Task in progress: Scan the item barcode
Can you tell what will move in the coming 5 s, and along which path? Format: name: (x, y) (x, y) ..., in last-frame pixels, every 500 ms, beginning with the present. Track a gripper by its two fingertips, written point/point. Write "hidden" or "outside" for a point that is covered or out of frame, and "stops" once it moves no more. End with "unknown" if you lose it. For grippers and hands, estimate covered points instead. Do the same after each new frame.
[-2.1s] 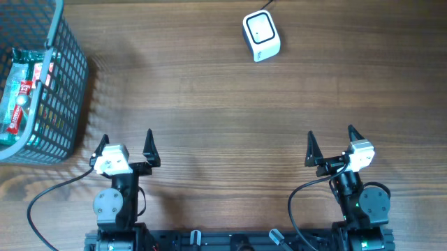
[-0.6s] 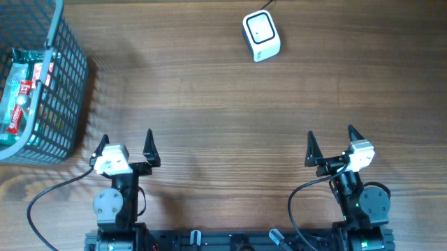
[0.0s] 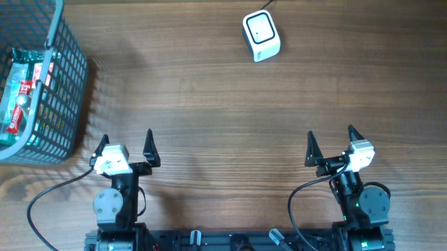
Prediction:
robot's left gripper: (111, 135)/(147, 131) (114, 121)/(155, 128) (100, 102)/(147, 113) (126, 60)/(153, 57) (85, 40)/(112, 33) outside outside/(4, 77) (9, 113)/(37, 87) (31, 117)/(48, 100) (34, 112)/(44, 103) (34, 109)/(41, 102)

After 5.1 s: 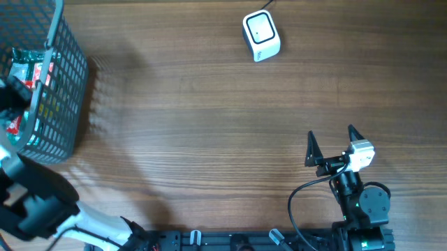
small yellow bottle with silver cap: (29, 105) (10, 28) (149, 71) (263, 108) (276, 119) stops
robot's left gripper: (28, 104)/(35, 97) outside/(0, 33) (192, 71)/(202, 70) (260, 103)/(269, 104) (274, 116)/(286, 119) (266, 113)/(294, 119) (169, 10)/(207, 2) outside/(28, 20) outside/(22, 40) (30, 76)/(53, 50) (41, 88)/(62, 66)

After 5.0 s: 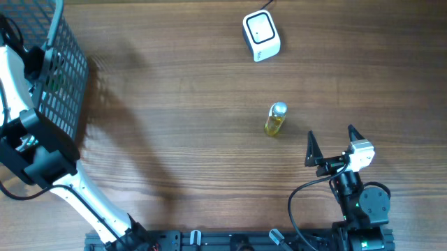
jar with green lid: (56, 82) hidden hidden hidden (96, 54) hidden hidden hidden hidden hidden hidden
robot's left gripper: (41, 88)/(62, 66) (38, 91)/(58, 70) (49, 94)/(61, 82) outside/(7, 33) (113, 62)/(133, 53) (207, 119)/(224, 114) (214, 133)/(230, 128) (223, 139)/(240, 134) (221, 138)/(244, 132) (219, 132)/(243, 138) (226, 132)/(241, 133)

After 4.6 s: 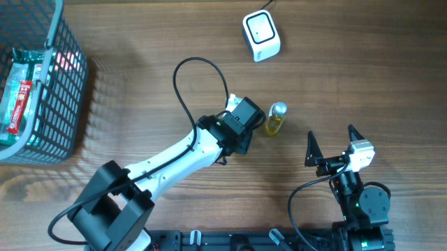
robot's left gripper: (221, 131)/(242, 138) (228, 132)/(244, 131) (225, 127)/(254, 133) (232, 129)/(249, 133) (233, 129)/(249, 132) (235, 128)/(251, 130) (205, 92)/(235, 90) outside (24, 48)/(34, 26) (51, 67)/(57, 49) (59, 72)/(65, 57)

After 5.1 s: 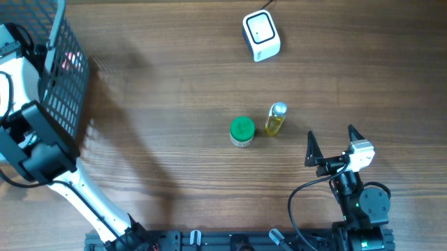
small pink and white pack: (68, 61) (68, 65) (38, 47) (37, 50) hidden (212, 112) stops
robot's left gripper: (60, 73)/(66, 59) (66, 74)/(67, 71) (23, 49)/(23, 49) (8, 53)/(8, 53) (160, 81)/(160, 81) (198, 97)/(198, 97) (206, 103)/(206, 103) (207, 103)/(220, 104) (61, 18)/(103, 2) outside outside/(38, 89)

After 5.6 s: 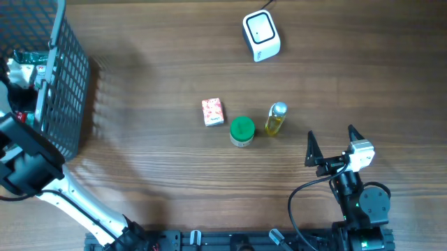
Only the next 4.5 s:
flat green packet: (29, 100) (29, 100) (18, 80) (27, 75) (140, 62) (177, 100) (172, 107) (167, 111) stops
red stick sachet: (23, 110) (24, 112) (15, 103) hidden (131, 93) (173, 121) (169, 134) (166, 149) (165, 166) (165, 169)
robot's left gripper: (20, 106)/(54, 107) (28, 111)/(39, 110) (16, 88)/(27, 87) outside (145, 67)/(153, 67) (173, 108)/(179, 107) (166, 111)/(172, 112) (159, 115)/(185, 116) (149, 128)/(170, 125) (166, 158)/(178, 156)

